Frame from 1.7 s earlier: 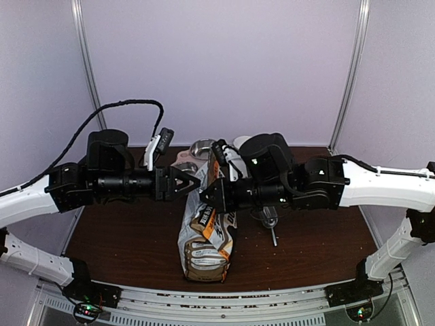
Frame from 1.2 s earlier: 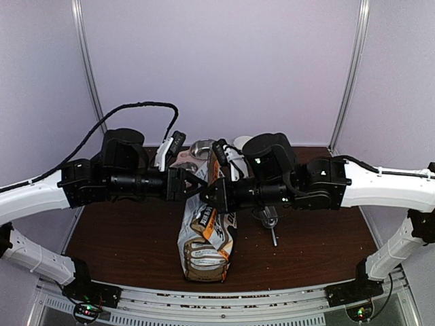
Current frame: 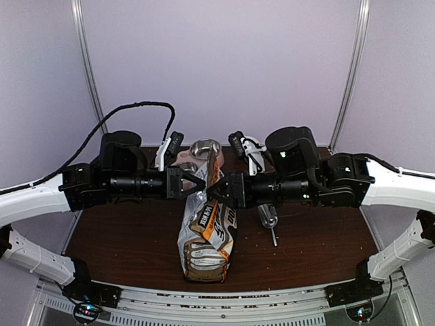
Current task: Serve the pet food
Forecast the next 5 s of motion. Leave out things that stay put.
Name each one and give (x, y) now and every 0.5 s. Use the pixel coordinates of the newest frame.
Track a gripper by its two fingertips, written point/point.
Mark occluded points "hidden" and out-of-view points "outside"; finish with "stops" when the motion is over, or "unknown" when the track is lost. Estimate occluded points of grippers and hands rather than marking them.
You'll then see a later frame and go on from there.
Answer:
robot's left gripper: (204, 185)/(204, 185) (203, 185)/(203, 185) (202, 185)/(202, 185) (202, 185)/(202, 185) (201, 185)/(202, 185) (201, 186)/(201, 186) (197, 186)/(198, 186) (195, 189)/(196, 189) (193, 190)/(193, 190) (189, 186)/(189, 186) (186, 169)/(202, 167)
robot's right gripper: (210, 191)/(221, 189) (205, 195)/(216, 194) (200, 195)/(212, 195) (197, 192)/(212, 192) (198, 195)/(208, 195) (200, 195)/(201, 195) (203, 197)/(203, 197) (209, 198)/(210, 198) (212, 198)/(213, 198) (224, 194)/(224, 194) (221, 188)/(221, 188)

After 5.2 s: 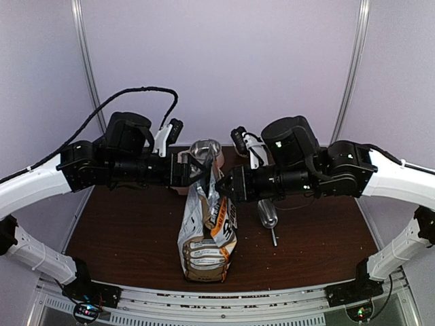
white and brown pet food bag: (207, 221) (207, 221) (207, 221) (209, 214) (207, 213) (207, 212) (208, 212) (212, 213) (230, 215) (252, 213) (253, 212)
robot's left gripper: (187, 172)/(207, 171) (190, 176)/(206, 176) (194, 176)/(202, 176) (187, 168)/(188, 169) (180, 171)/(180, 171) (180, 171)/(181, 171) (175, 165)/(184, 167) (188, 170)/(192, 171) (221, 172)/(222, 172) (229, 171)/(236, 172) (179, 144)/(204, 148)
robot's right gripper: (217, 186)/(225, 186) (213, 176)/(226, 176) (207, 180)/(212, 179) (238, 169)/(238, 169) (249, 163)/(262, 162) (235, 151)/(262, 146) (212, 159)/(236, 151) (229, 163)/(230, 163) (258, 160)/(258, 160) (262, 154)/(266, 153) (260, 133)/(283, 128)

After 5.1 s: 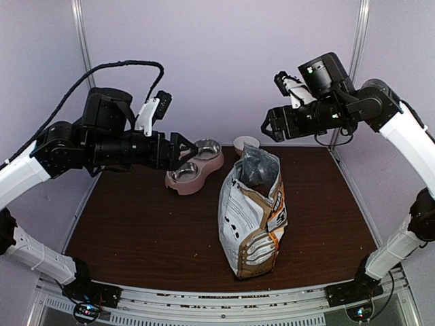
pink double pet bowl: (194, 167) (194, 167) (194, 167) (194, 167) (194, 167) (194, 167) (194, 167) (194, 167) (192, 170) (186, 175) (179, 181)
robot's left gripper: (173, 146)/(197, 150) (134, 182)/(155, 180) (137, 192)/(157, 189) (134, 194)/(153, 190) (133, 194)/(152, 191) (132, 186)/(152, 183) (150, 172)/(167, 171) (158, 175)/(174, 174) (157, 179)/(172, 178) (142, 195)/(158, 196) (143, 179)/(160, 181)
robot's right gripper: (264, 128)/(288, 124) (293, 162)/(316, 163) (271, 201)/(291, 201) (270, 211)/(280, 211) (277, 212)/(277, 212) (292, 201)/(293, 201) (298, 200)/(299, 200) (298, 201)/(299, 201) (298, 201)/(298, 201) (297, 203)/(298, 203) (297, 204)/(298, 204)

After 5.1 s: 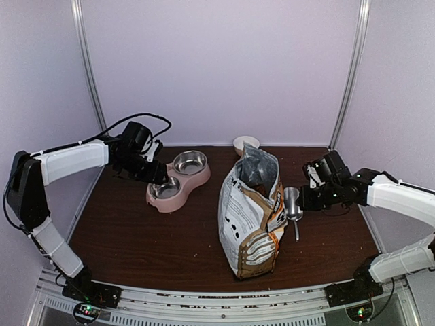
metal scoop: (294, 208) (281, 185) (268, 162) (255, 138) (245, 133) (242, 135) (241, 135) (229, 132) (217, 139) (221, 168) (220, 183)
robot's left gripper: (150, 178)/(167, 180) (141, 161)/(160, 162) (154, 162)/(175, 164) (205, 168)/(226, 171) (233, 165)/(253, 166) (244, 165)/(253, 165) (244, 167)/(247, 167) (229, 160)/(232, 159) (210, 168)/(213, 168) (201, 203)/(202, 205) (196, 213)/(197, 215)
robot's right gripper: (298, 203)/(298, 203) (307, 182)/(307, 182) (308, 122)/(308, 122) (260, 130)/(261, 130) (251, 124)/(252, 124) (248, 127)/(249, 127) (248, 126)/(249, 126) (247, 143)/(260, 143) (255, 154)/(274, 149) (255, 162)/(263, 154) (244, 178)/(249, 170)

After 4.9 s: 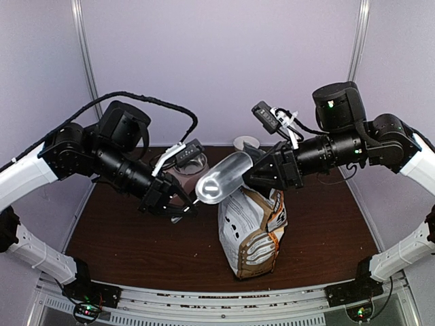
metal scoop: (220, 181) (221, 191) (222, 196) (226, 190) (241, 160) (239, 152) (236, 150) (240, 143) (226, 162) stops
robot's left gripper: (196, 211)/(197, 214) (197, 219)/(197, 221) (196, 223)/(197, 226) (197, 206)/(200, 215) (171, 148)/(186, 156) (194, 159)/(205, 161) (203, 162)/(212, 162) (192, 165)/(201, 161) (197, 162)/(203, 156) (200, 164)/(205, 158) (203, 165)/(206, 162)
robot's right gripper: (244, 177)/(250, 170) (244, 176)/(247, 172) (245, 177)/(246, 175) (251, 179)/(251, 178) (270, 152)/(270, 152) (265, 150)/(265, 150) (256, 159)/(256, 159) (267, 146)/(267, 146) (251, 160)/(252, 160) stops

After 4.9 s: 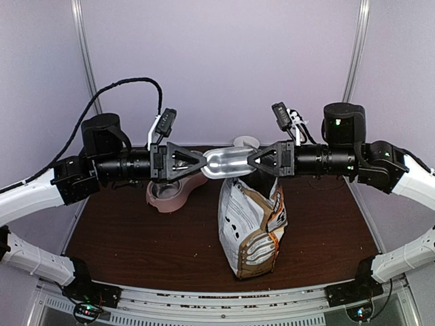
white and brown pet food bag: (253, 212) (253, 212) (253, 212) (253, 212) (253, 212) (253, 212) (253, 212) (253, 212) (253, 212) (255, 211) (262, 208)
metal scoop: (224, 163) (224, 163) (224, 164) (223, 164) (220, 165) (214, 166) (213, 165) (214, 167) (212, 167) (207, 166) (205, 165)
robot's left gripper: (202, 165)/(206, 161) (202, 164)/(206, 161) (202, 166)/(204, 164) (201, 163)/(202, 162) (198, 164)/(199, 163) (192, 166)/(193, 165) (191, 166)/(192, 165) (193, 168)/(194, 168) (190, 167)/(191, 167) (185, 165)/(187, 164) (184, 166)/(186, 165)
robot's right gripper: (249, 160)/(249, 160) (250, 159)/(250, 159) (250, 161)/(251, 161) (251, 160)/(251, 160) (245, 164)/(252, 164) (256, 154)/(270, 154) (268, 164)/(289, 160) (256, 173)/(278, 167) (262, 178)/(284, 171) (275, 172)/(284, 169) (285, 162)/(285, 162)

